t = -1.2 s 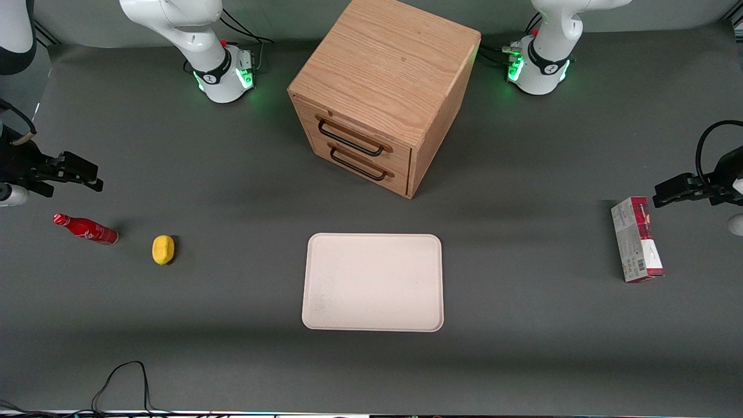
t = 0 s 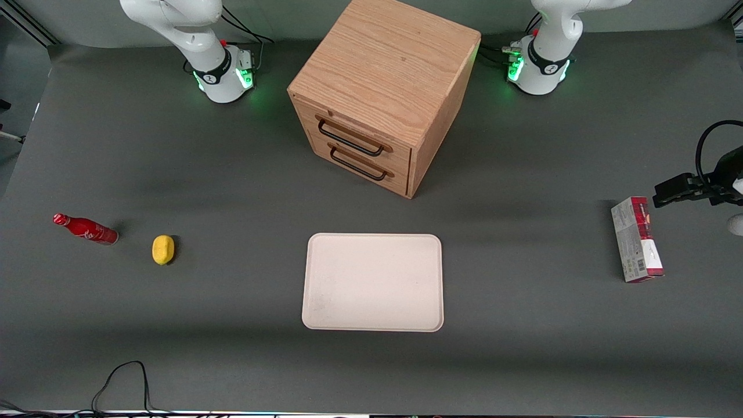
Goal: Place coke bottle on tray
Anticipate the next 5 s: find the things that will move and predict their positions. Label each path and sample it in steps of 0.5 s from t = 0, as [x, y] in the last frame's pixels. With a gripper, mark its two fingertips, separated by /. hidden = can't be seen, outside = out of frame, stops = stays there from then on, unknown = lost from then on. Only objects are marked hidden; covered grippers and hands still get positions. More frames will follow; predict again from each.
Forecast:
red coke bottle: [88, 229] [88, 229] [88, 229] [88, 229] [88, 229] [88, 229] [84, 229] [32, 218] [8, 202] [53, 204] [185, 216]
gripper: outside outside [6, 212]/[43, 207] [35, 224]/[68, 218] [45, 224]/[77, 219] [57, 224]/[75, 221] [61, 225]/[72, 223] outside/[8, 209] outside [3, 199]/[21, 193] [175, 205]/[191, 199]

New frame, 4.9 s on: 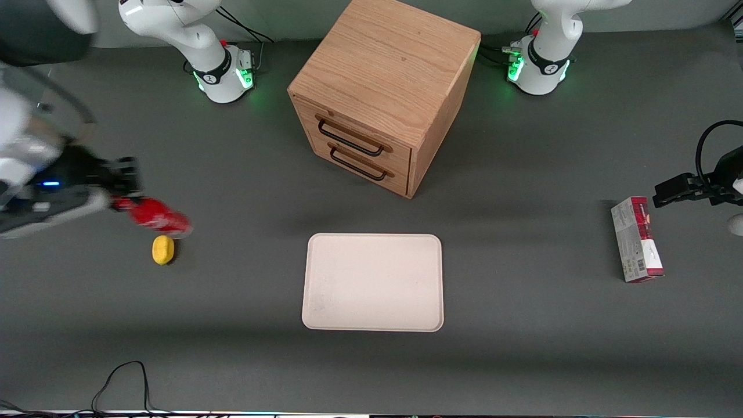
red coke bottle: [153, 215] [266, 219] [303, 267] [314, 292] [316, 298] stops
gripper: [126, 207]/[143, 201] [246, 207]/[262, 201] [286, 250]/[300, 245] [303, 288]/[315, 284] [306, 295]/[319, 290] [289, 293]/[326, 279] [249, 244]/[293, 229] [165, 208]/[213, 197] [85, 198]/[130, 191] [70, 192]/[113, 188] [63, 190]/[108, 187]

